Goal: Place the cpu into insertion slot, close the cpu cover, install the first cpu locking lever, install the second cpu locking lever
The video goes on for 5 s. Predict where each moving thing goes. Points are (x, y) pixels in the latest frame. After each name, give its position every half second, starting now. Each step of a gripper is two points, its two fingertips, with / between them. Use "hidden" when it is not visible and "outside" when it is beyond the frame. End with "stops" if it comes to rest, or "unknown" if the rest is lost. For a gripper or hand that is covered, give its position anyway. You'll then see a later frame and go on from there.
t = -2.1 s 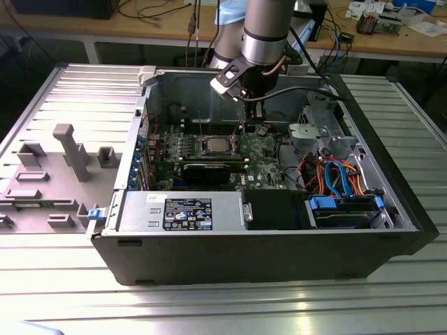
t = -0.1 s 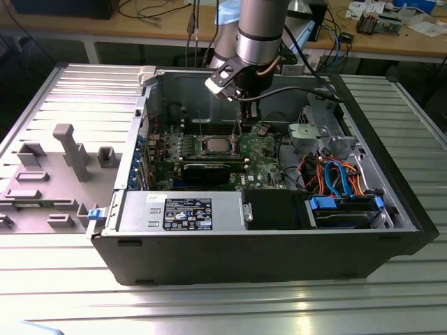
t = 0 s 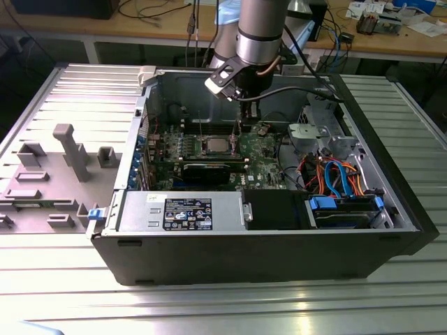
metal CPU socket cover: (236, 133) (236, 133) (235, 133) (235, 133) (234, 133) (233, 133) (228, 136) (224, 139) (220, 142) stops
gripper: (245, 131)/(245, 131) (244, 131)/(244, 131) (243, 131)/(243, 131) (243, 131)/(243, 131) (242, 131)/(242, 131) (241, 131)/(241, 131) (240, 131)/(240, 131) (240, 131)/(240, 131) (239, 132)/(239, 131) (237, 132)/(237, 132) (234, 132)/(234, 132)

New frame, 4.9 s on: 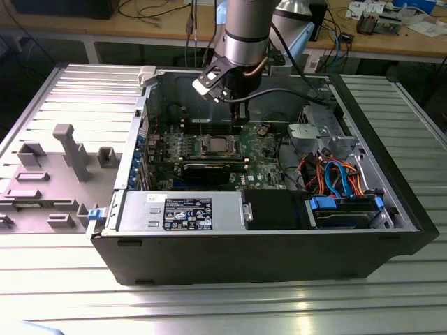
gripper: (235, 132)/(235, 132) (233, 132)/(233, 131) (231, 132)/(231, 131) (226, 132)/(226, 132) (223, 132)/(223, 132) (223, 132)/(223, 132) (223, 132)/(223, 132) (223, 132)/(223, 132) (220, 134)/(220, 133) (218, 135)/(218, 134) (214, 137)/(214, 137)

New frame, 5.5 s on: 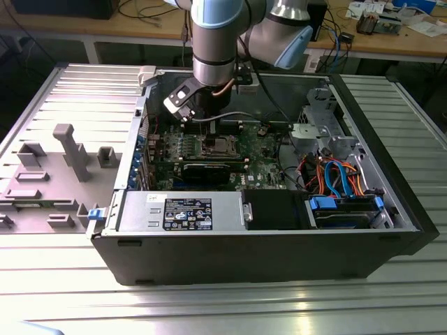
gripper: (211, 141)/(211, 141) (209, 144)/(209, 144) (210, 144)/(210, 143) (214, 144)/(214, 144) (219, 144)/(219, 144) (220, 144)/(220, 144) stops

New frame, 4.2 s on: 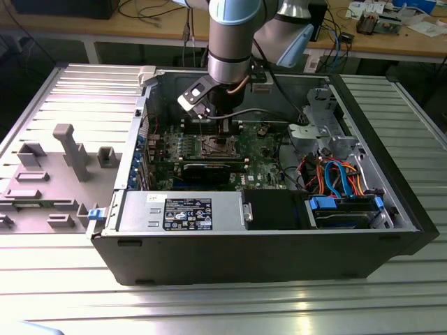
gripper: (221, 143)/(221, 143) (221, 141)/(221, 141) (221, 140)/(221, 140) (221, 138)/(221, 138) (221, 135)/(221, 135) (221, 133)/(221, 132) (221, 129)/(221, 129) stops

